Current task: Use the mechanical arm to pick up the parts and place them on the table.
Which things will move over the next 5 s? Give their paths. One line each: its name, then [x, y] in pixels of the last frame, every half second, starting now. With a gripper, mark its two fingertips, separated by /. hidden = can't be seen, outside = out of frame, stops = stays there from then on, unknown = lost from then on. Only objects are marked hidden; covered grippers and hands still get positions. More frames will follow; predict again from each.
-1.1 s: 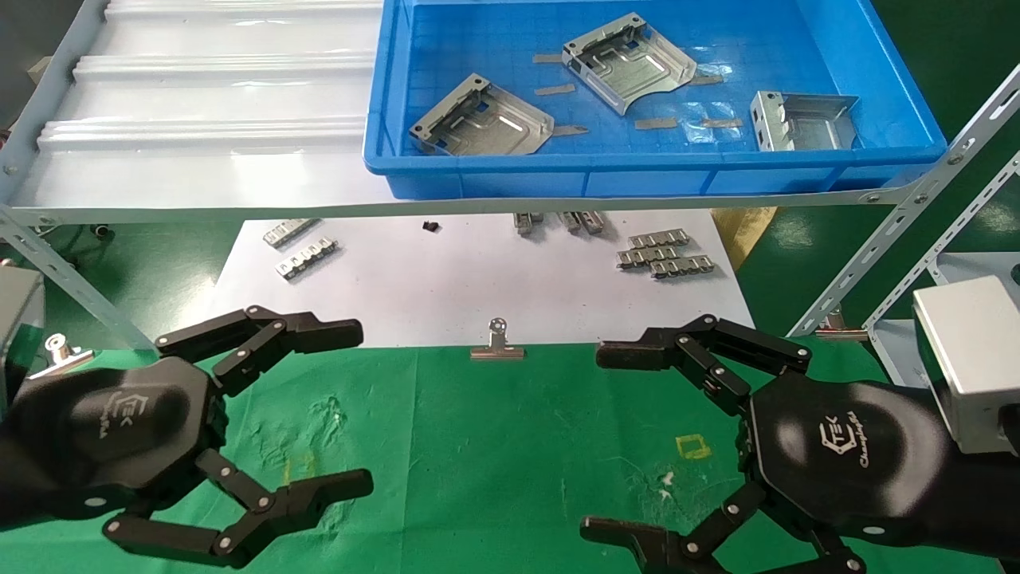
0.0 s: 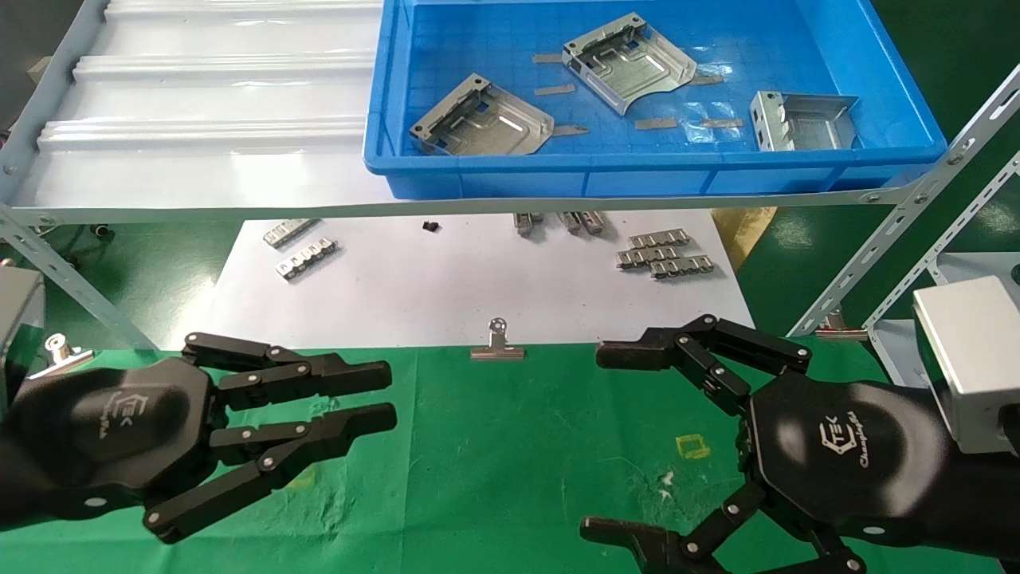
silver metal bracket: [628, 62] [628, 62] [628, 62] [628, 62] [628, 62] [628, 62] [628, 62] [630, 61] [632, 61] [619, 36] [603, 39]
robot's left gripper: [314, 372]/[308, 340] [314, 359]/[313, 352] [314, 357]/[313, 353] [314, 357]/[313, 353] [314, 357]/[313, 353] [314, 357]/[313, 353] [314, 362]/[312, 348] [312, 384]/[303, 331] [302, 405]/[289, 319] [297, 413]/[283, 316] [297, 413]/[283, 316]
robot's right gripper: [587, 548]/[594, 403] [587, 548]/[594, 403] [587, 548]/[594, 403] [586, 540]/[594, 396] [524, 272]/[559, 180] [512, 79]/[565, 40] [549, 93]/[602, 62] [581, 89]/[622, 66] [582, 96]/[600, 85] [576, 74]/[580, 71] [533, 62]/[535, 59]

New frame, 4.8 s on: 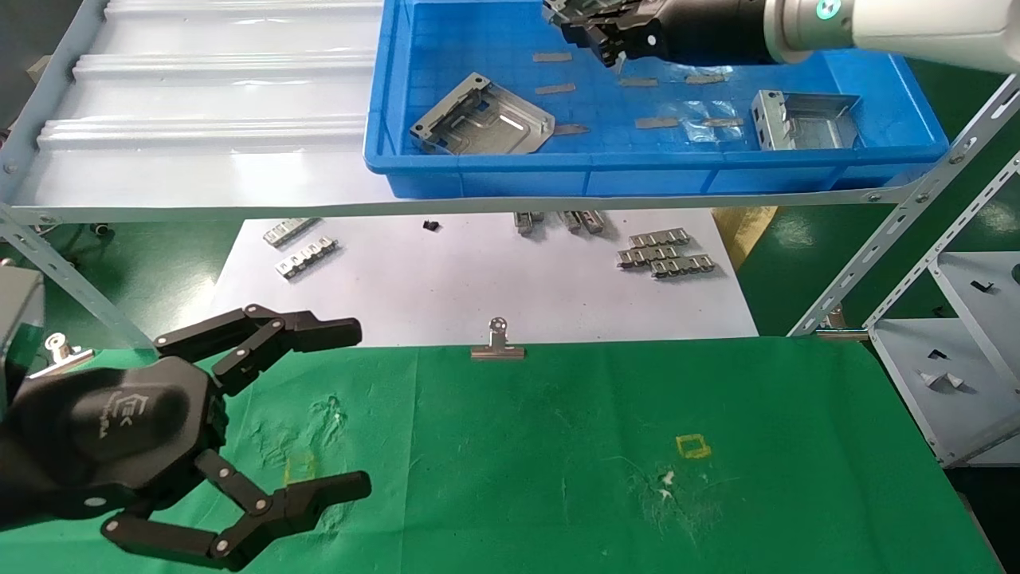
silver metal bracket: [607, 11] [597, 81] [611, 206] [655, 378] [677, 403] [698, 429] [712, 432] stops
robot's right gripper: [551, 47]/[554, 45] [540, 124]/[541, 120] [581, 296]/[581, 292] [655, 470]/[655, 465] [691, 503]/[691, 499] [705, 497]/[704, 494] [718, 492]/[717, 487] [674, 465]/[671, 444] [657, 470]/[652, 417] [621, 473]/[621, 399] [591, 467]/[598, 383]

